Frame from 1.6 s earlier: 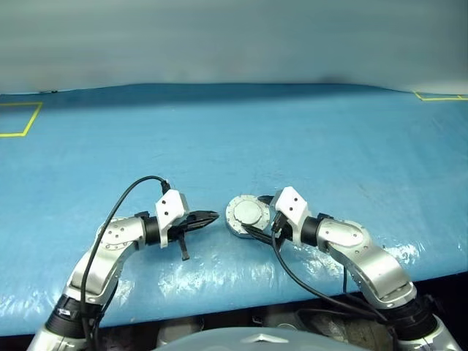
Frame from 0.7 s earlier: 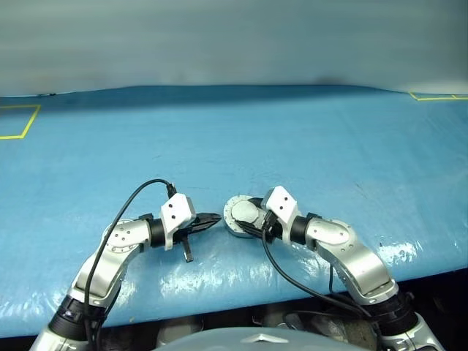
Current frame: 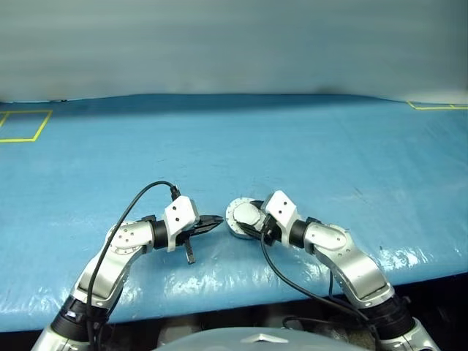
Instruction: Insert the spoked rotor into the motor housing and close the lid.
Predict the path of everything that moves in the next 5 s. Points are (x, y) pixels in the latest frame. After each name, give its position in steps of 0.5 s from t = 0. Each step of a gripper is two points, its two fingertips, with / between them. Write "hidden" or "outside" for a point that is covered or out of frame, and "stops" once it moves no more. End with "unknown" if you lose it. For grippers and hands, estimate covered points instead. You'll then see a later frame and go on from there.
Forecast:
round silver lid: (247, 216) (252, 208) (254, 202) (249, 198) (247, 199) (247, 202) (247, 203) (247, 204) (248, 203) (249, 202) (245, 199)
round metal motor housing: (247, 219) (252, 212) (254, 206) (249, 203) (247, 203) (247, 206) (247, 208) (247, 207) (248, 206) (249, 205) (245, 203)
left gripper: (222, 217)/(223, 220) (224, 217)/(225, 220) (226, 216)/(227, 219) (225, 216)/(226, 219) (227, 200)/(227, 203) (229, 196)/(231, 198) (231, 198)/(233, 200) stops
right gripper: (237, 222)/(249, 203) (241, 214)/(256, 196) (244, 206)/(260, 190) (238, 203)/(254, 186) (237, 203)/(253, 187) (236, 206)/(252, 190) (236, 210)/(252, 192) (236, 214)/(255, 193) (251, 207)/(264, 202) (267, 200)/(273, 210) (251, 199)/(258, 210)

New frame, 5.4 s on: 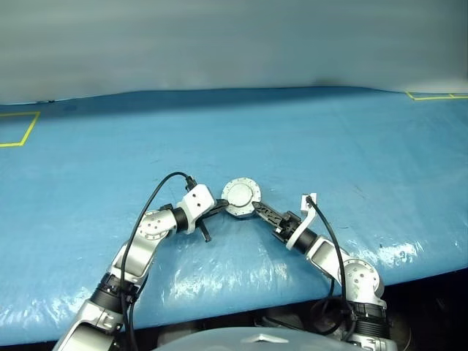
round silver lid: (241, 196) (238, 195) (230, 178) (214, 166) (203, 170) (203, 174) (204, 172) (189, 166) (171, 163) (156, 165) (144, 164)
round metal motor housing: (241, 200) (238, 198) (230, 182) (214, 170) (204, 174) (204, 177) (204, 175) (189, 169) (171, 165) (155, 167) (144, 167)
left gripper: (227, 200)/(229, 203) (229, 208)/(230, 211) (195, 184)/(200, 186) (187, 183)/(198, 183) (194, 182)/(208, 179) (202, 178)/(213, 171) (205, 175)/(214, 167) (190, 167)/(196, 159) (170, 161)/(177, 154) (157, 164)/(169, 160) (158, 167)/(177, 168)
right gripper: (252, 202)/(255, 210) (249, 200)/(253, 208) (242, 184)/(245, 193) (230, 173)/(232, 183) (220, 176)/(224, 186) (219, 179)/(223, 188) (219, 176)/(224, 187) (218, 176)/(223, 186) (218, 177)/(223, 187) (220, 180)/(228, 188) (224, 187)/(237, 187)

